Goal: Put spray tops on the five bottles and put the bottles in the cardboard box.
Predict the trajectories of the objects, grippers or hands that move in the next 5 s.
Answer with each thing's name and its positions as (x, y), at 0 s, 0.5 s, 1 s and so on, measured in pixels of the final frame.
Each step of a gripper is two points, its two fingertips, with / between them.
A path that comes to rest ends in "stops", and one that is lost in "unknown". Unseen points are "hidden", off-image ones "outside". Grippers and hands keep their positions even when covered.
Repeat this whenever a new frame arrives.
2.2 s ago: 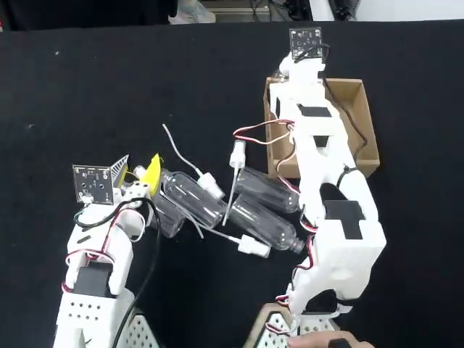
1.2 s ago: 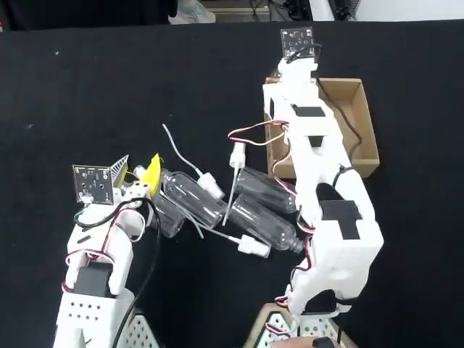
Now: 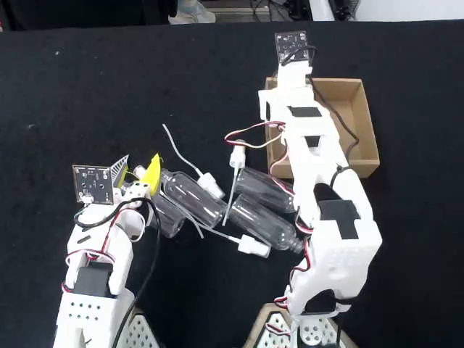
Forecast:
clear plastic bottle: (152, 208) (152, 208) (152, 208) (152, 208) (152, 208) (150, 209) (148, 211) (234, 211) (342, 210) (413, 235) (419, 239)
left gripper: (129, 155)/(157, 154) (129, 155)/(157, 154) (129, 155)/(157, 154) (120, 155)/(148, 152) (53, 165)/(76, 148) (33, 168)/(54, 147) (29, 169)/(49, 148) (36, 166)/(58, 146) (47, 161)/(70, 143) (118, 155)/(145, 152) (131, 155)/(159, 155)
right gripper: (270, 93)/(301, 90) (273, 90)/(303, 89) (277, 104)/(307, 99) (234, 161)/(261, 147) (168, 205)/(187, 181) (147, 216)/(165, 191) (139, 220)/(155, 196) (223, 214)/(243, 204) (330, 207)/(355, 212) (399, 233)/(427, 236) (406, 238)/(433, 240)

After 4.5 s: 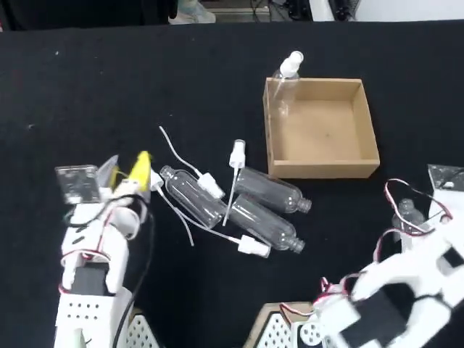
clear plastic bottle: (413, 235) (419, 239) hidden hidden hidden hidden (446, 218) (446, 221) (452, 228) (453, 229) (457, 227)
left gripper: (118, 155)/(145, 152) (131, 155)/(159, 155) (139, 157)/(167, 158) (145, 159)/(174, 162) (149, 161)/(178, 164) stops
right gripper: (399, 233)/(427, 236) (406, 238)/(433, 240) (411, 236)/(439, 238) (417, 233)/(445, 235) (423, 227)/(451, 231) (429, 219)/(456, 225) (433, 216)/(459, 223) (433, 219)/(459, 225) (439, 224)/(463, 232) (440, 225)/(463, 233) (444, 222)/(463, 232)

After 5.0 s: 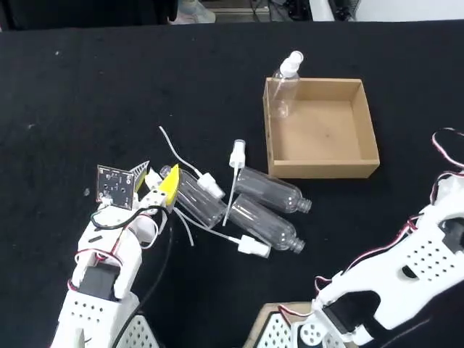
clear plastic bottle: (457, 227) (459, 228) (461, 228) (461, 225) (458, 221) hidden (440, 181) (439, 184) (439, 192) (440, 199) (438, 202)
right gripper: (444, 222)/(463, 232) outside outside outside outside (439, 178)/(460, 197) (430, 166)/(453, 188) (425, 165)/(450, 188) (426, 174)/(450, 197) (427, 180)/(451, 204) (422, 181)/(449, 208)

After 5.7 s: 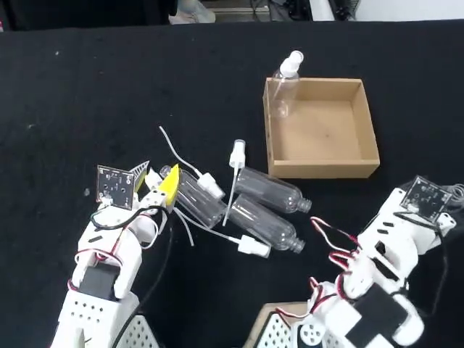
right gripper: (416, 183)/(448, 213) (415, 183)/(454, 218) (414, 182)/(458, 221) (414, 179)/(453, 215) (411, 181)/(447, 212) (410, 188)/(451, 218) (413, 191)/(455, 223) stops

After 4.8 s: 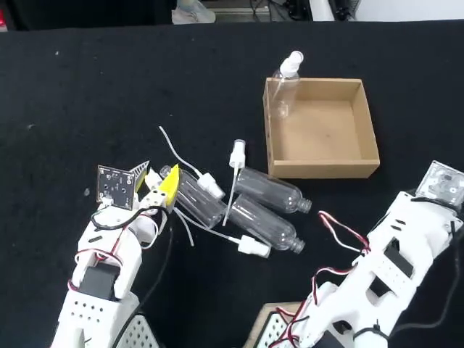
clear plastic bottle: hidden hidden hidden (436, 205) (436, 205) (436, 205) (435, 204) (398, 190) (308, 157) (244, 144) (240, 149)
left gripper: (149, 161)/(178, 164) (149, 161)/(178, 164) (149, 161)/(178, 164) (149, 161)/(178, 164) (149, 161)/(178, 164) (149, 161)/(178, 164) (149, 161)/(178, 164) (143, 160)/(171, 162) (129, 159)/(156, 157) (117, 160)/(144, 154) (118, 164)/(145, 159)
right gripper: (418, 190)/(455, 223) (422, 187)/(457, 220) (420, 189)/(456, 220) (418, 191)/(454, 220) (418, 191)/(452, 220) (418, 191)/(448, 215) (418, 188)/(444, 209) (380, 172)/(409, 188) (286, 143)/(324, 142) (224, 139)/(264, 125) (225, 145)/(260, 132)

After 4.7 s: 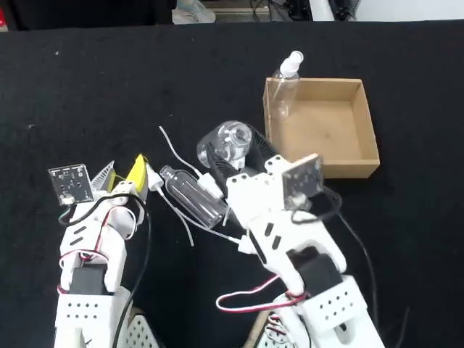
clear plastic bottle: (225, 144) (250, 152) (250, 152) (250, 152) (250, 152) (250, 152) (250, 152) (250, 152) (238, 161) (233, 165) (219, 173)
white spray top with tube: (166, 201) (166, 201) (157, 203) (149, 205) (141, 205) (137, 206) (137, 211) (128, 205) (131, 197) (156, 173) (143, 172)
left gripper: (114, 161)/(141, 154) (120, 167)/(147, 163) (125, 170)/(148, 167) (130, 173)/(148, 171) (132, 174)/(147, 173) (130, 175)/(145, 175) (130, 181)/(146, 182) (123, 183)/(139, 183) (129, 164)/(145, 166) (152, 142)/(167, 144) (137, 137)/(152, 138)
right gripper: (208, 144)/(246, 125) (236, 146)/(270, 137) (236, 146)/(270, 137) (236, 146)/(270, 137) (236, 146)/(270, 137) (236, 146)/(270, 137) (236, 146)/(270, 137) (236, 146)/(270, 137) (221, 158)/(258, 146) (214, 162)/(252, 148) (199, 173)/(236, 157)

